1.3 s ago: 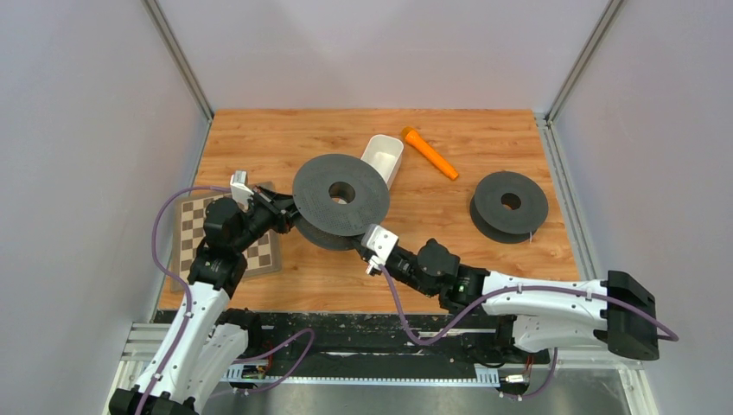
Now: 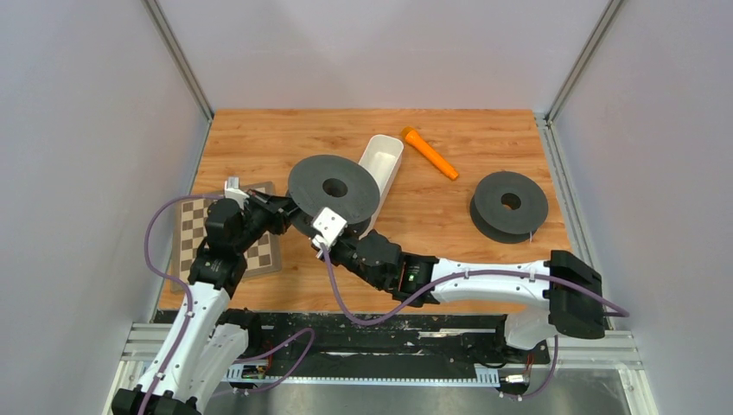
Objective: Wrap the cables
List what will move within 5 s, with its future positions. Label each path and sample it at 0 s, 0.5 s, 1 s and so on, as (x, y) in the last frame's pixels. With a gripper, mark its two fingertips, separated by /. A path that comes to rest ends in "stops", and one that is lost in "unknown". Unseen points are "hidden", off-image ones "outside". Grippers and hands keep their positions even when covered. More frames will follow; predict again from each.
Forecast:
dark grey cable spool: (333, 196) (335, 201) (336, 207) (338, 213) (342, 217) (346, 223) (349, 224) (354, 223) (370, 218) (386, 212) (409, 207)
robot's left gripper: (307, 198)/(307, 198) (307, 197)/(307, 197) (308, 202)/(308, 202) (312, 212)/(312, 212) (316, 216)/(316, 216) (321, 215)/(321, 215) (325, 216)/(325, 216) (325, 224)/(325, 222) (324, 229)/(324, 227) stops
robot's right gripper: (311, 228)/(315, 223) (316, 237)/(325, 226) (314, 244)/(327, 223) (330, 229)/(340, 215) (391, 187)/(410, 175) (376, 215)/(382, 213) (379, 215)/(379, 215) (384, 207)/(384, 207) (395, 196)/(395, 196) (408, 191)/(408, 192) (445, 189)/(445, 190)

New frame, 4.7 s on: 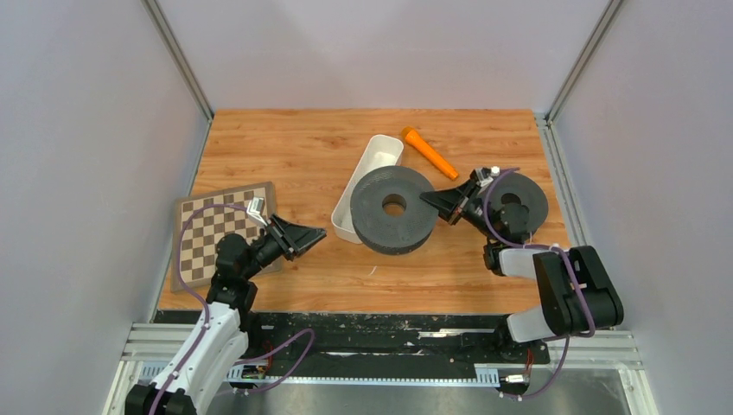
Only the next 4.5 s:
dark grey cable spool: (394, 210) (420, 206) (422, 219) (422, 224) (426, 224) stops
robot's left gripper: (323, 232)/(324, 229) (320, 227)/(323, 225) (317, 224)/(320, 222) (317, 221)/(321, 220) (317, 219)/(321, 218) (317, 220)/(321, 219) (316, 221)/(321, 220) (293, 195)/(313, 204) (275, 203)/(301, 217) unknown
robot's right gripper: (422, 191)/(422, 192) (452, 190)/(452, 190) (447, 203)/(447, 203) (446, 205)/(446, 208) (448, 203)/(449, 211) (455, 199)/(461, 211) (465, 193)/(477, 205) (440, 190)/(469, 190) (463, 217)/(493, 214) unknown

